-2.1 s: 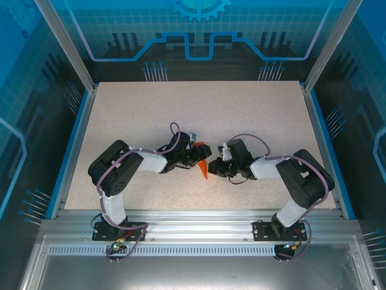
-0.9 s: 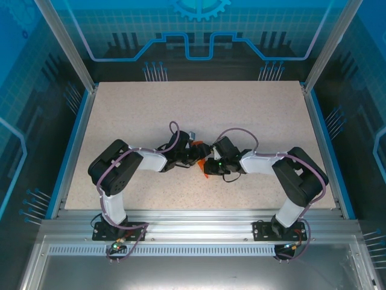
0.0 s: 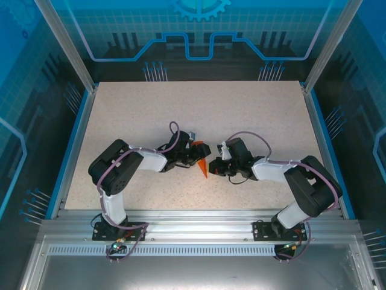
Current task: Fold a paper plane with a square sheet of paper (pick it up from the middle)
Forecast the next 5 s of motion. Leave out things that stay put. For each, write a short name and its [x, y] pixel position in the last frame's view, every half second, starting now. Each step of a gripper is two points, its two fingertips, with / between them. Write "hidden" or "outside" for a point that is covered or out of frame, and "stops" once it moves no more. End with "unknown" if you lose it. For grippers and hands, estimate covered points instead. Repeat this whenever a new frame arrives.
robot's right gripper: [208, 169]/[208, 169] [201, 168]/[201, 168] [203, 170]/[203, 170] [205, 173]/[205, 173] [209, 178]/[209, 178] [200, 173]/[200, 173] [204, 173]/[205, 173] [210, 178]/[211, 178] [205, 179]/[205, 179] [210, 176]/[210, 176] [210, 175]/[211, 175]

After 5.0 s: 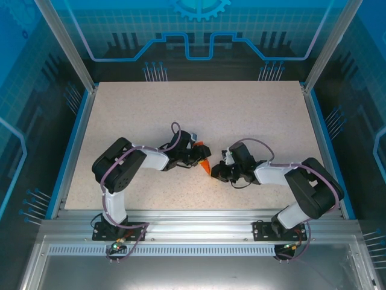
robot's left gripper: [205, 158]/[211, 154] [205, 158]/[211, 154] [203, 156]/[210, 153] [197, 145]/[203, 142] [185, 131]/[191, 126] [186, 154]/[193, 151] [202, 154]/[209, 151] [191, 146]/[198, 142] [185, 140]/[192, 136] [188, 151]/[198, 145] [192, 158]/[203, 152]
robot's right gripper: [210, 175]/[211, 175] [207, 171]/[208, 171] [210, 171]/[210, 171] [211, 171]/[211, 171] [212, 171]/[212, 171] [214, 174]/[214, 174] [212, 174]/[212, 174] [212, 174]/[212, 174] [212, 173]/[212, 174] [216, 160]/[220, 161] [219, 162]/[225, 164]

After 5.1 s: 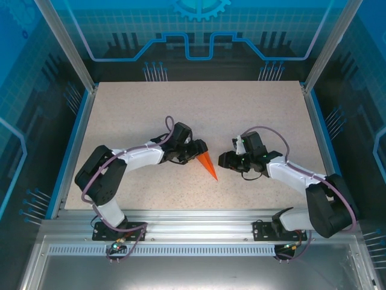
robot's left gripper: [194, 157]/[205, 151] [196, 160]/[199, 158] [194, 158]/[206, 152] [195, 162]/[201, 159] [193, 166]/[193, 166] [190, 168]/[191, 168] stops
robot's right gripper: [219, 162]/[226, 165] [218, 165]/[225, 167] [215, 162]/[223, 165] [216, 162]/[224, 165] [208, 163]/[217, 164] [203, 164]/[213, 163] [200, 167]/[209, 166] [202, 168]/[212, 166] [198, 171]/[207, 169] [199, 172]/[206, 169] [204, 171]/[206, 170]

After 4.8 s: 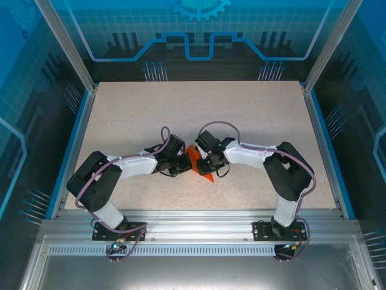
orange paper plane: [198, 162] [201, 159] [209, 150] stops
robot's left gripper: [190, 167]/[190, 167] [188, 165]/[193, 163] [176, 161]/[184, 157] [171, 161]/[180, 157] [171, 162]/[179, 158] [171, 162]/[179, 158] [171, 162]/[179, 158] [170, 162]/[179, 158] [166, 161]/[175, 157] [139, 153]/[159, 147] [116, 146]/[138, 140]
robot's right gripper: [201, 171]/[206, 169] [206, 169]/[206, 169] [217, 156]/[217, 156] [213, 158]/[214, 158] [211, 162]/[214, 161] [212, 158]/[214, 158] [211, 159]/[211, 159] [210, 158]/[212, 158] [211, 139]/[223, 139] [266, 136]/[290, 141] [257, 142]/[278, 142]

